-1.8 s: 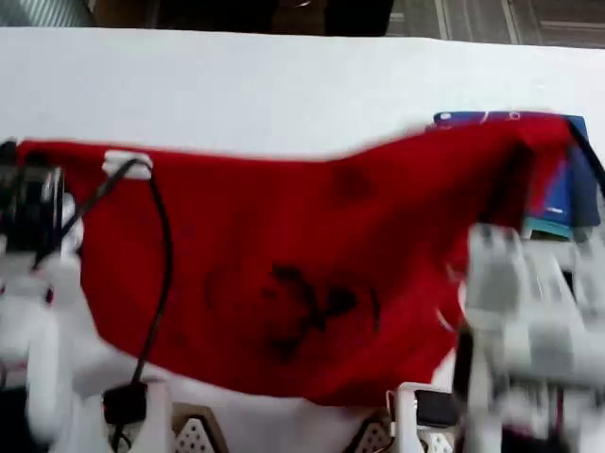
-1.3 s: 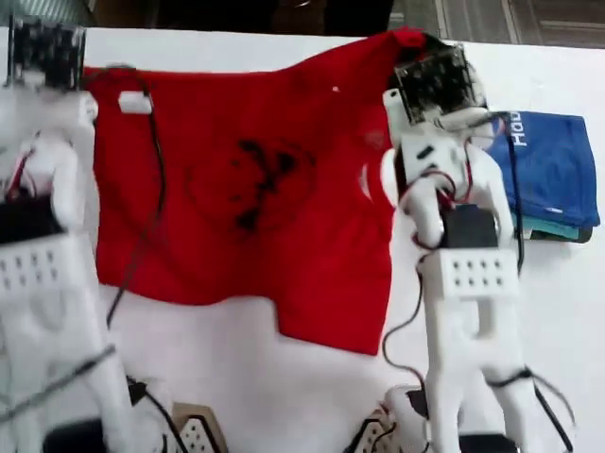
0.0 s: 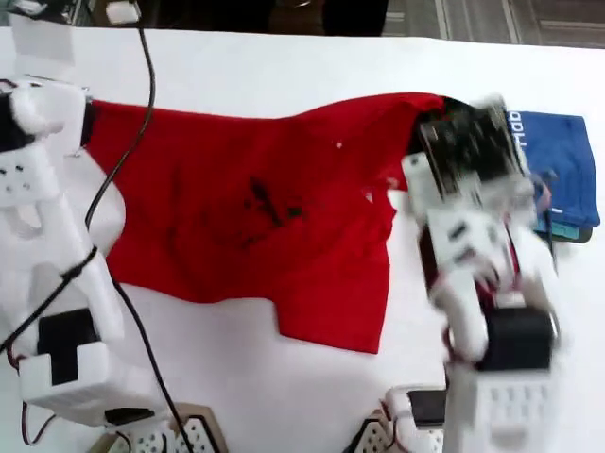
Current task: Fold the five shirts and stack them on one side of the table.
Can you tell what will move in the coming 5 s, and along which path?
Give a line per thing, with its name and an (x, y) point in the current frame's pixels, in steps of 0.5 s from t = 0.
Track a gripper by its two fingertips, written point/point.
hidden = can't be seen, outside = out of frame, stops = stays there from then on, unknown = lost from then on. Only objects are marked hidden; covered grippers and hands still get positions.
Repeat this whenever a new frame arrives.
red t-shirt: (255, 208) (277, 215) (295, 230) (295, 273) (293, 303) (283, 285) (273, 267) (259, 232) (259, 208) (258, 195) (259, 225)
left gripper: (76, 103)/(84, 106) (53, 114)/(62, 118) (31, 131)/(41, 136) (17, 171)/(30, 180) (10, 198)/(26, 210) (32, 174)/(46, 182) (55, 149)/(66, 154) (81, 112)/(90, 115) (112, 91)/(120, 94) (120, 81)/(128, 82) (133, 152)/(141, 154)
right gripper: (423, 111)/(444, 98) (482, 142)/(506, 121) (533, 183)/(560, 155) (550, 262)/(583, 233) (558, 311)/(595, 281) (532, 241)/(565, 215) (506, 171)/(535, 149) (427, 97)/(446, 86) (379, 80)/(390, 74) (381, 68)/(391, 64) (376, 143)/(386, 140)

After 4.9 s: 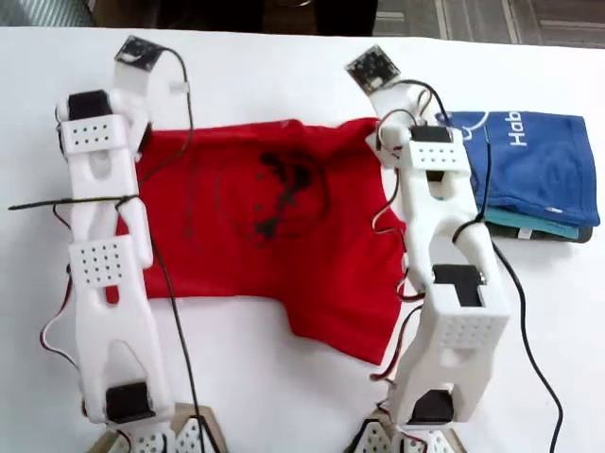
red t-shirt: (259, 224) (261, 231) (263, 239) (264, 246) (265, 251) (266, 254) stops
left gripper: (133, 146)/(142, 148) (130, 175)/(138, 176) (126, 203)/(135, 205) (122, 239)/(130, 241) (119, 274)/(127, 276) (120, 287)/(129, 289) (118, 287)/(127, 289) (108, 275)/(119, 277) (97, 265)/(113, 266) (101, 253)/(138, 265) (119, 220)/(154, 227)
right gripper: (375, 137)/(385, 133) (380, 170)/(390, 165) (385, 202)/(395, 198) (388, 238)/(398, 234) (386, 274)/(396, 269) (382, 297)/(392, 293) (377, 314)/(387, 308) (379, 307)/(392, 299) (388, 277)/(404, 267) (375, 255)/(409, 236) (344, 237)/(376, 221)

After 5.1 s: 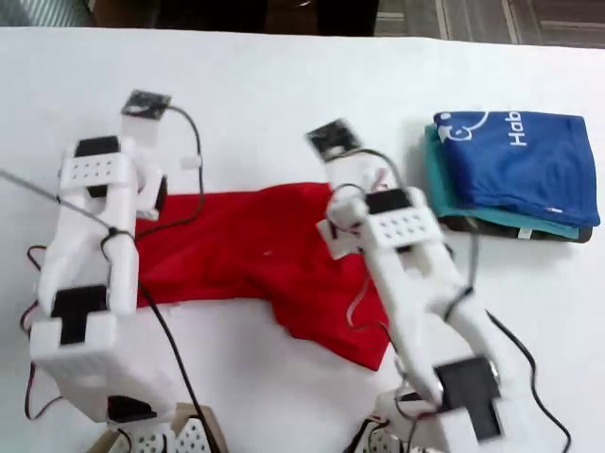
red t-shirt: (266, 259) (264, 256) (257, 246) stops
left gripper: (123, 213)/(157, 219) (128, 208)/(140, 208) (127, 192)/(135, 193) (98, 213)/(117, 217) (104, 258)/(130, 262) (99, 244)/(110, 246) (98, 213)/(123, 218) (124, 192)/(156, 194) (133, 189)/(147, 190) (122, 206)/(134, 207) (107, 228)/(123, 230)
right gripper: (337, 234)/(370, 218) (359, 237)/(370, 232) (372, 225)/(383, 220) (328, 274)/(357, 255) (331, 341)/(354, 324) (372, 317)/(382, 311) (373, 266)/(400, 250) (364, 213)/(395, 199) (370, 202)/(385, 196) (356, 231)/(372, 222) (336, 268)/(357, 254)

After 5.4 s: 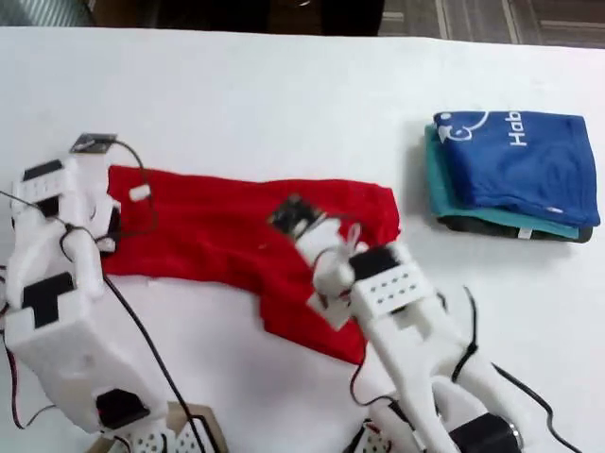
red t-shirt: (257, 244) (257, 244) (257, 244) (257, 244) (257, 245) (257, 246) (256, 247) (255, 243) (250, 233) stops
left gripper: (95, 245)/(113, 247) (97, 242)/(111, 243) (99, 240)/(110, 240) (94, 239)/(106, 240) (74, 229)/(95, 230) (88, 241)/(104, 241) (101, 252)/(113, 253) (110, 259)/(120, 259) stops
right gripper: (320, 298)/(346, 279) (328, 319)/(348, 305) (338, 332)/(351, 321) (343, 324)/(360, 309) (329, 335)/(349, 317) (318, 340)/(333, 326) (306, 344)/(316, 334) (306, 328)/(313, 321) (325, 264)/(333, 257) (327, 232)/(342, 224) (330, 214)/(356, 200)

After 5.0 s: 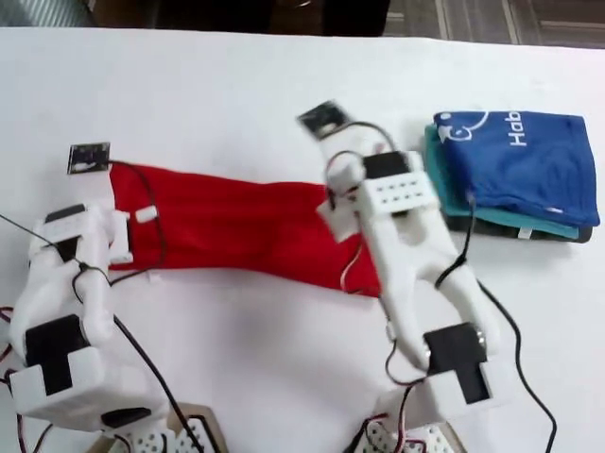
red t-shirt: (249, 230) (249, 230) (249, 230) (249, 230) (249, 230) (249, 230) (249, 230) (233, 230) (194, 230) stops
left gripper: (112, 258)/(122, 258) (112, 258)/(122, 258) (112, 258)/(122, 258) (95, 235)/(117, 233) (77, 213)/(112, 208) (92, 207)/(118, 203) (108, 201)/(124, 199) (100, 201)/(110, 200) (56, 210)/(65, 208) (57, 215)/(67, 212) (59, 219)/(68, 216)
right gripper: (330, 214)/(356, 200) (280, 237)/(299, 223) (312, 189)/(336, 174) (375, 252)/(393, 245) (439, 315)/(450, 317) stops

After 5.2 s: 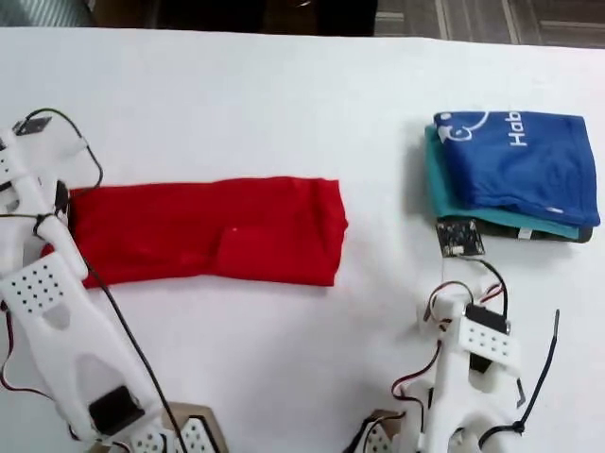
red t-shirt: (195, 233) (199, 228) (241, 225) (262, 228) (271, 230) stops
left gripper: (60, 221)/(69, 218) (95, 185)/(105, 184) (217, 166)/(227, 168) (289, 183)/(298, 186) (320, 196)/(331, 200) (251, 169)/(271, 175) (161, 160)/(189, 165) (38, 228)/(63, 222) (86, 299)/(102, 295) (99, 308)/(109, 306) (106, 310)/(115, 309)
right gripper: (439, 316)/(450, 318) (439, 316)/(450, 318) (439, 316)/(450, 318) (440, 315)/(451, 317) (440, 315)/(451, 317) (440, 315)/(451, 317) (440, 315)/(451, 317) (440, 315)/(451, 317) (434, 303)/(446, 304) (383, 247)/(397, 243) (261, 218)/(278, 207)

